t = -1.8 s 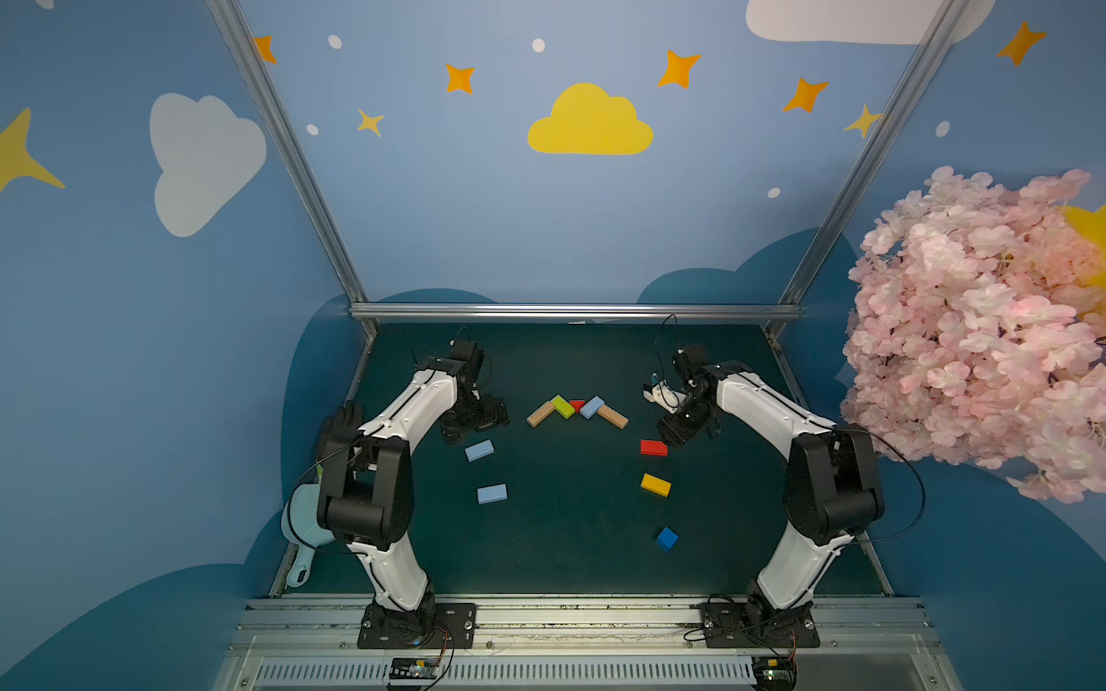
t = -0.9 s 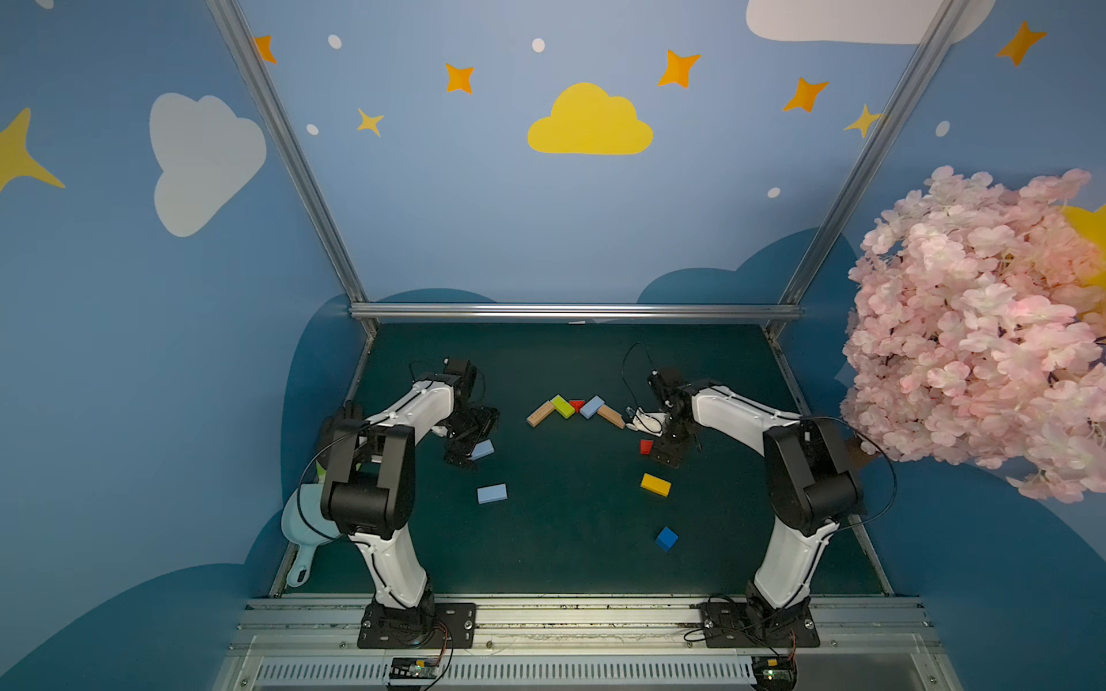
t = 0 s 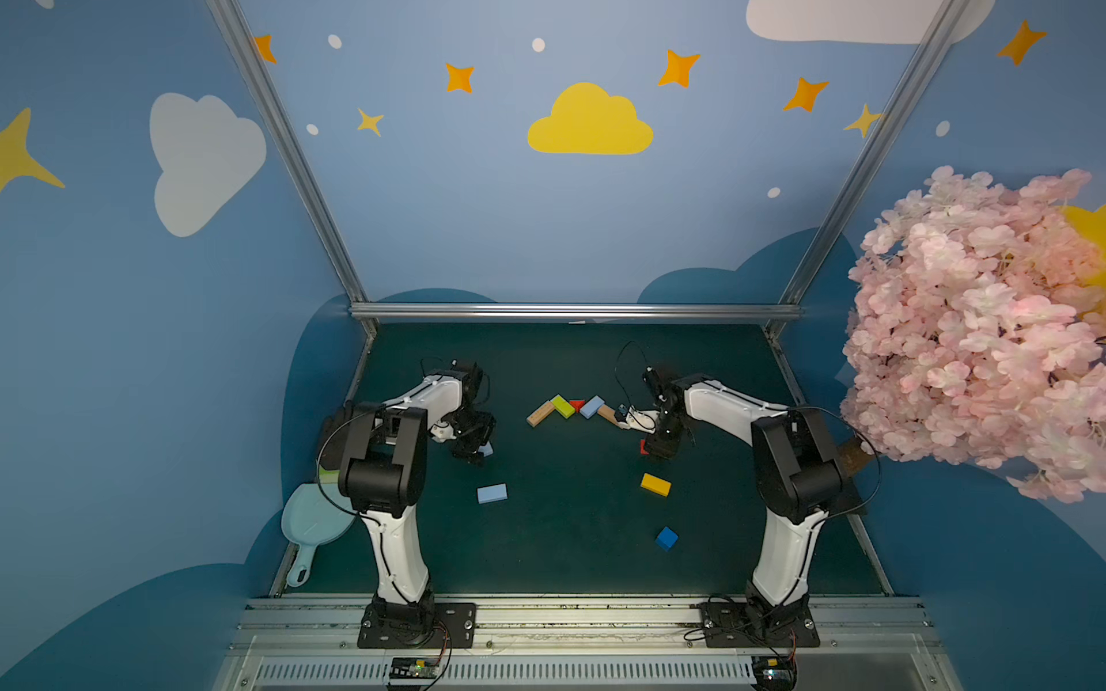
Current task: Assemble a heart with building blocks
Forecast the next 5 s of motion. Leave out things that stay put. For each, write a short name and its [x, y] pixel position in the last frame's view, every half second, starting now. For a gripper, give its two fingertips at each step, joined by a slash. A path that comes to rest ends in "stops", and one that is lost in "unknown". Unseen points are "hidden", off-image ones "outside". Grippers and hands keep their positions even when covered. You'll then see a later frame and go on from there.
light blue rectangular block: [479, 451] hidden hidden hidden [551, 451] [551, 440] [551, 437] stops
red rectangular block: [653, 447] [657, 453] [657, 454] [661, 435] [669, 415] stops
robot's left gripper: [480, 464]/[489, 442] [481, 459]/[486, 449] [476, 474]/[483, 465] [519, 462]/[528, 455] [551, 463]/[560, 457] [554, 450]/[563, 444] stops
robot's right gripper: [655, 455]/[662, 434] [661, 459]/[664, 451] [661, 460]/[665, 452] [663, 412]/[671, 408] [664, 418]/[673, 415] stops

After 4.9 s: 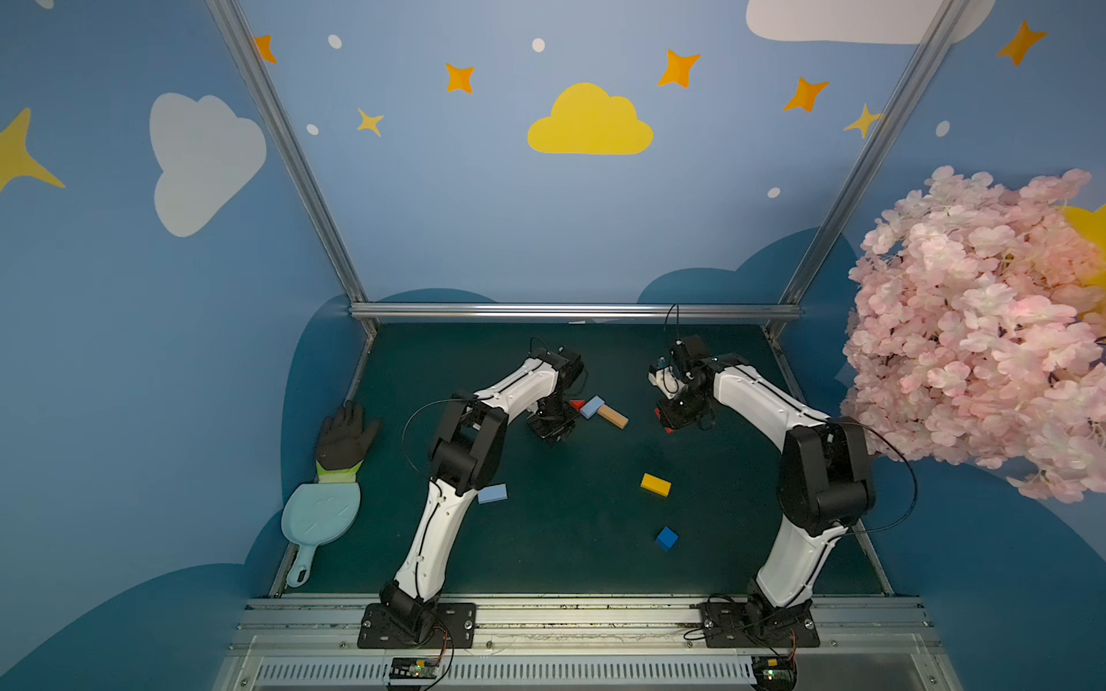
red rectangular block: [665, 422] [665, 422] [664, 422] [664, 422] [664, 422] [645, 430] [627, 438] [611, 444] [606, 445] [608, 440] [610, 437]
robot's left gripper: [552, 444]/[560, 439] [552, 444]/[560, 439] [552, 444]/[560, 438] [552, 444]/[560, 438] [545, 447]/[566, 432] [548, 423]/[582, 406] [489, 424]/[526, 403] [464, 449]/[501, 427] stops
robot's right gripper: [664, 423]/[673, 419] [664, 424]/[672, 420] [662, 423]/[670, 420] [662, 423]/[670, 420] [662, 423]/[670, 420] [662, 423]/[670, 420] [646, 420]/[656, 423] [606, 437]/[615, 442] stops

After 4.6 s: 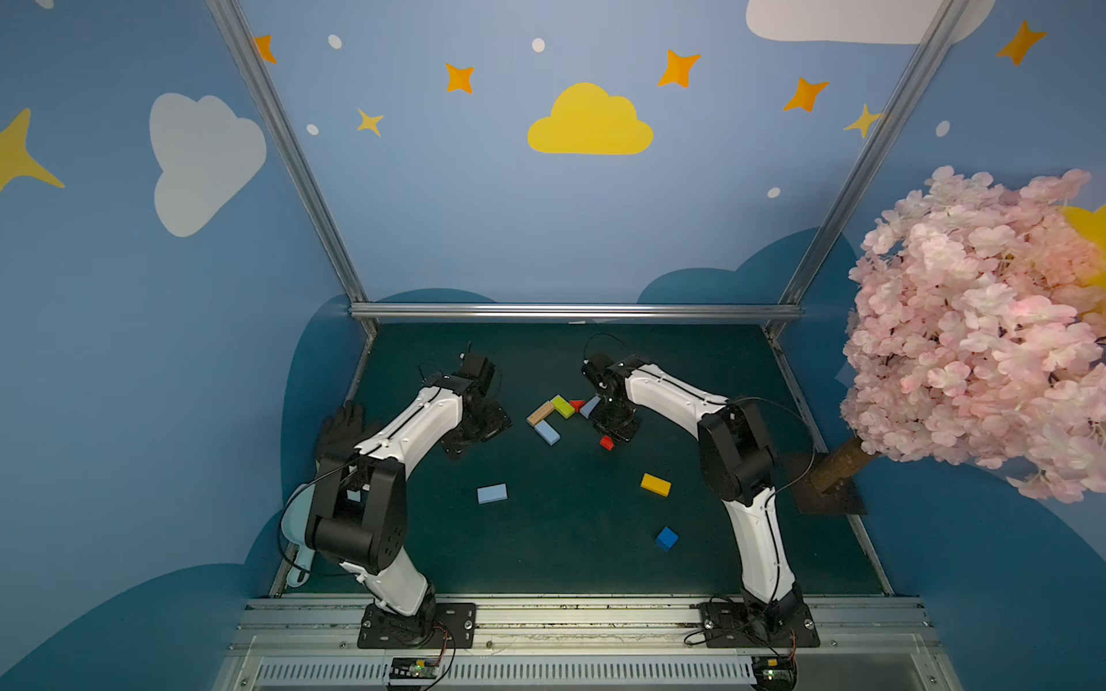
robot's left gripper: [463, 451]/[499, 428] [463, 453]/[499, 430] [464, 453]/[500, 430] [465, 452]/[500, 429] [465, 453]/[500, 430] [465, 453]/[500, 430] [457, 461]/[493, 433] [478, 521]/[507, 485] [486, 524]/[509, 487] [489, 509]/[509, 473] [491, 506]/[509, 474]
robot's right gripper: [607, 435]/[615, 441] [606, 434]/[614, 439] [607, 431]/[615, 436] [606, 431]/[614, 436] [601, 432]/[617, 441] [591, 429]/[624, 443] [620, 428]/[656, 439] [652, 479]/[669, 453] [660, 493]/[666, 465] [656, 484]/[661, 460] [652, 480]/[657, 457]

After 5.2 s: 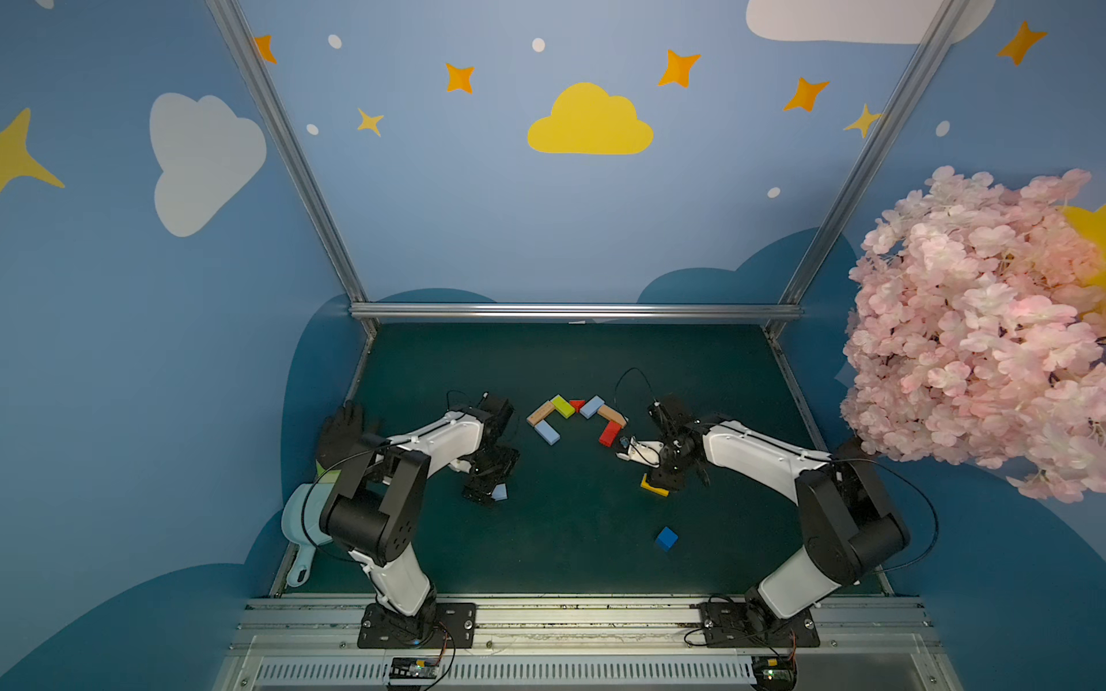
light blue rectangular block: [491, 494] [491, 494] hidden hidden hidden hidden hidden [565, 452] stops
yellow rectangular block: [655, 485] [655, 486] [654, 487] [650, 461] [651, 438] stops
robot's left gripper: [491, 506]/[509, 474] [493, 505]/[510, 476] [499, 499]/[507, 486] [497, 503]/[503, 493] [538, 476]/[545, 468] [560, 468]/[568, 461] [567, 464]/[575, 457] [565, 462]/[573, 456] [566, 462]/[574, 456] [565, 462]/[574, 456] [555, 468]/[580, 453]
robot's right gripper: [653, 484]/[658, 461] [659, 499]/[662, 481] [658, 496]/[660, 486] [651, 478]/[656, 470] [650, 438]/[658, 432] [659, 443]/[668, 438] stops

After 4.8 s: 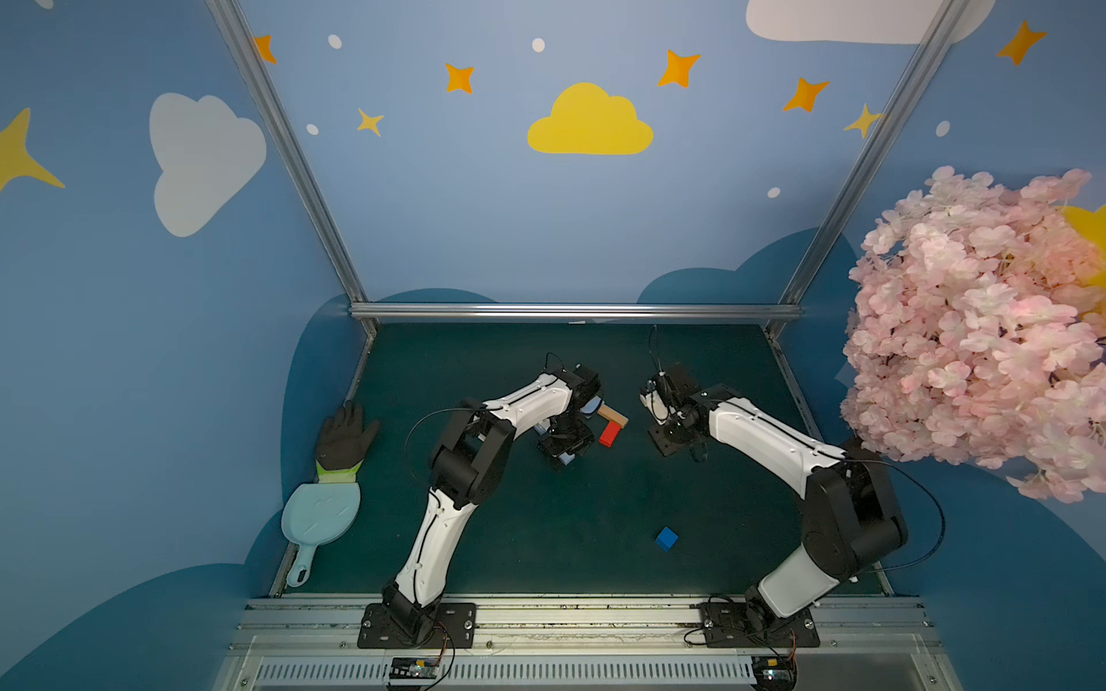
yellow rectangular block: [664, 441] [647, 446] [631, 451] [615, 454] [601, 455] stops
robot's left gripper: [557, 468]/[579, 453] [561, 452]/[597, 437] [539, 432]/[581, 422] [499, 445]/[539, 432] [492, 444]/[532, 430] [492, 446]/[531, 431] [492, 446]/[531, 432] stops
robot's right gripper: [663, 441]/[672, 436] [661, 441]/[670, 436] [637, 447]/[648, 449] [603, 459]/[613, 463] [591, 457]/[601, 462] stops

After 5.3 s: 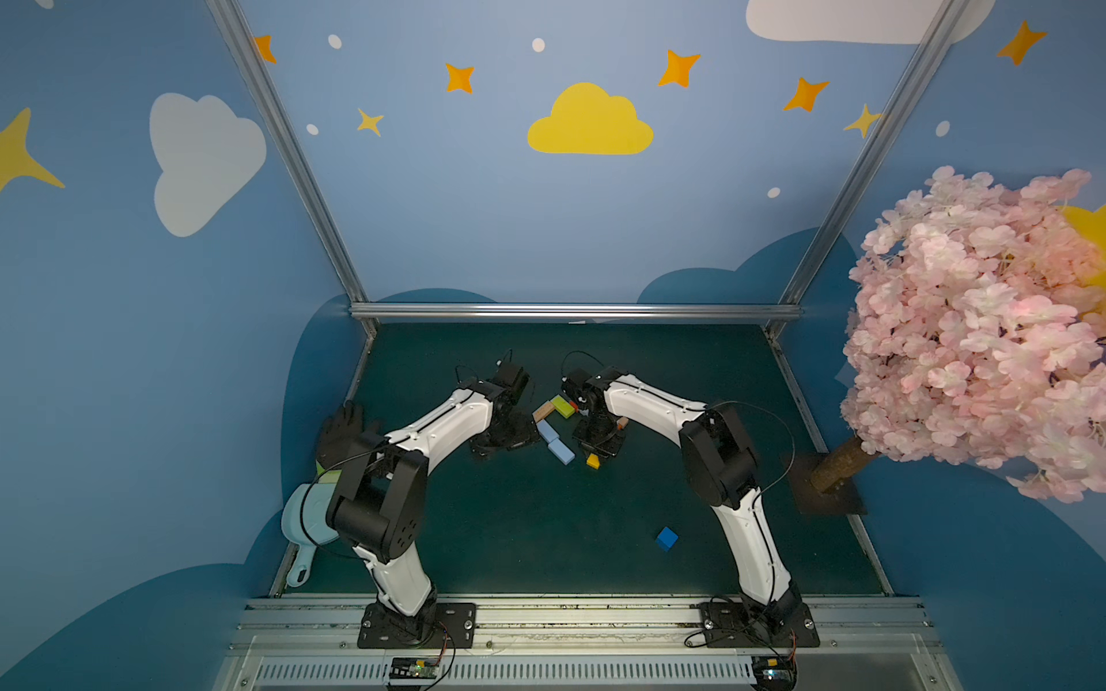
robot's right gripper: [591, 457]/[601, 461] [592, 456]/[601, 461] [592, 456]/[601, 461] [590, 454]/[606, 462] [580, 444]/[608, 456] [621, 443]/[658, 447] [651, 528]/[684, 520] [650, 538]/[681, 528] [656, 541]/[675, 534] [656, 535]/[668, 531] [600, 474]/[610, 468]

